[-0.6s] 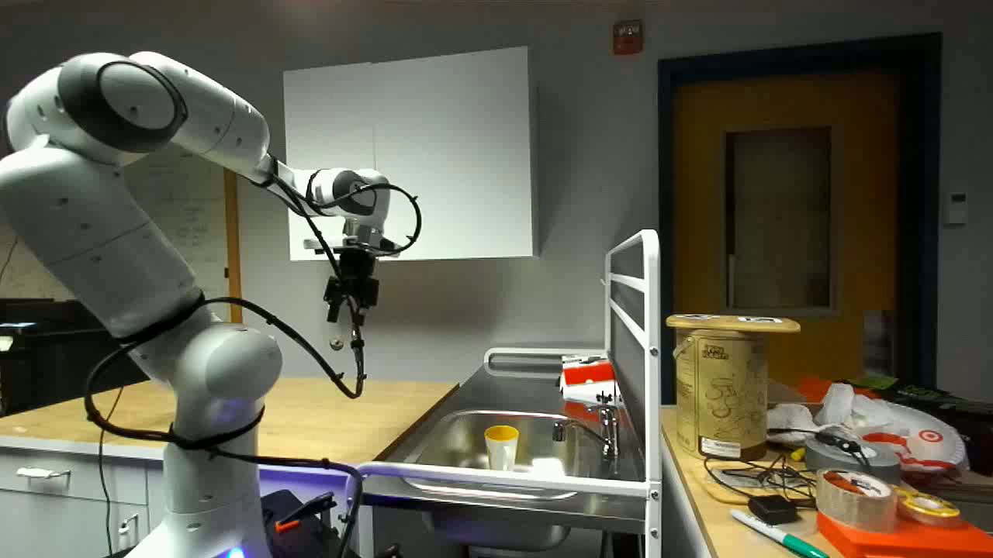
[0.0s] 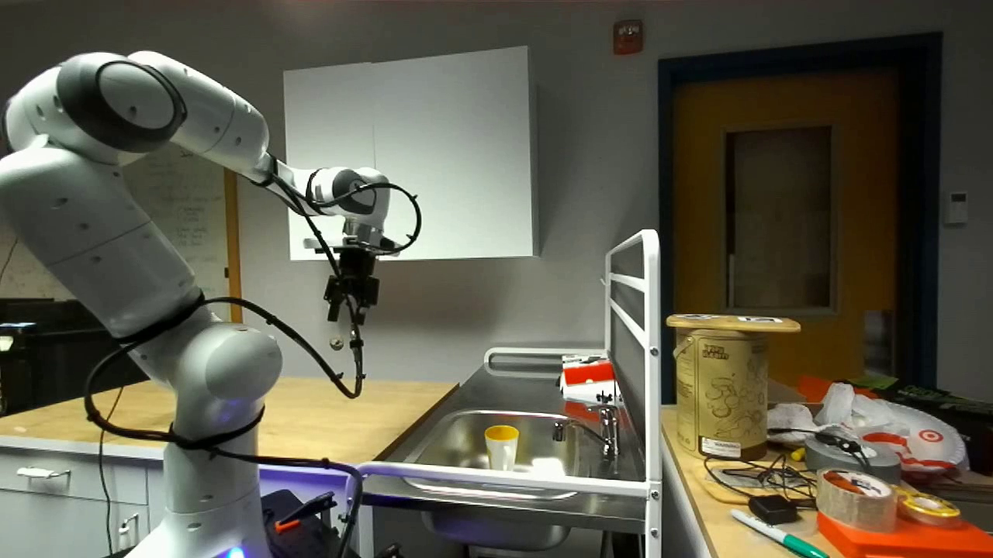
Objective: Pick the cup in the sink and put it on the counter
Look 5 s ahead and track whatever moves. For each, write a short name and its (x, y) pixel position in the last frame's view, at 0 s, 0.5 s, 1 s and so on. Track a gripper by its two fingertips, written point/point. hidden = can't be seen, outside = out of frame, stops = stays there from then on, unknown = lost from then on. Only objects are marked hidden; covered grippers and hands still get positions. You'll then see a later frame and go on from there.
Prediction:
gripper: (358, 323)/(334, 320) (362, 326)/(338, 323) (400, 336)/(379, 331) (449, 342)/(434, 335) (481, 355)/(472, 347) (489, 370)/(482, 362) (497, 387)/(491, 378) (500, 421)/(494, 412) (506, 426)/(501, 419) (511, 439)/(506, 432) (513, 449)/(509, 443)

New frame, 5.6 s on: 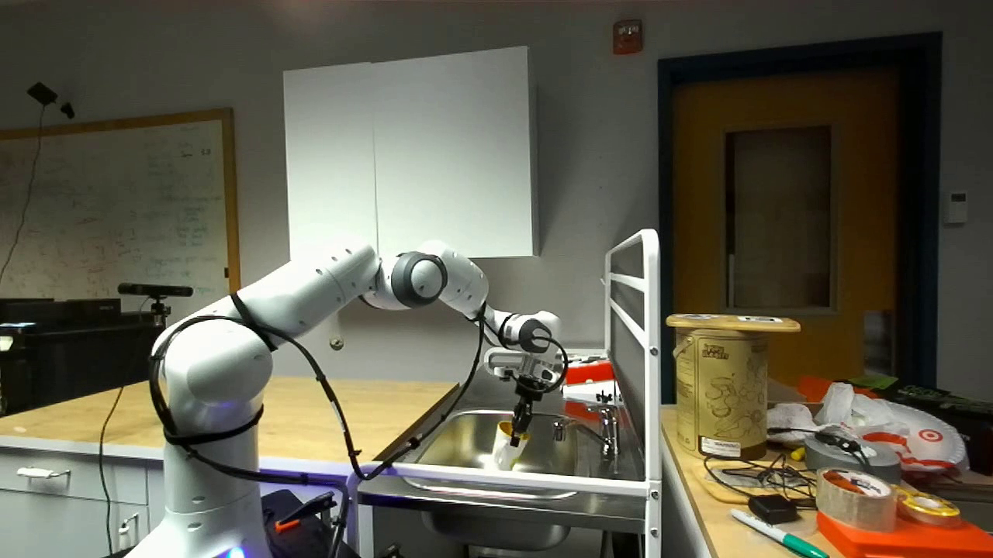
white and yellow cup: (509, 445) (512, 443) (509, 442) (508, 431) (508, 420) (504, 407) (498, 393) (474, 379) (453, 380) stops
gripper: (515, 446)/(514, 445) (518, 441)/(518, 441) (516, 432)/(516, 432) (514, 414)/(513, 413) (511, 405)/(511, 404) (517, 398)/(517, 397) (506, 384)/(506, 383) (475, 368)/(475, 368) (453, 366)/(453, 366) (453, 377)/(452, 376) (461, 375)/(460, 374)

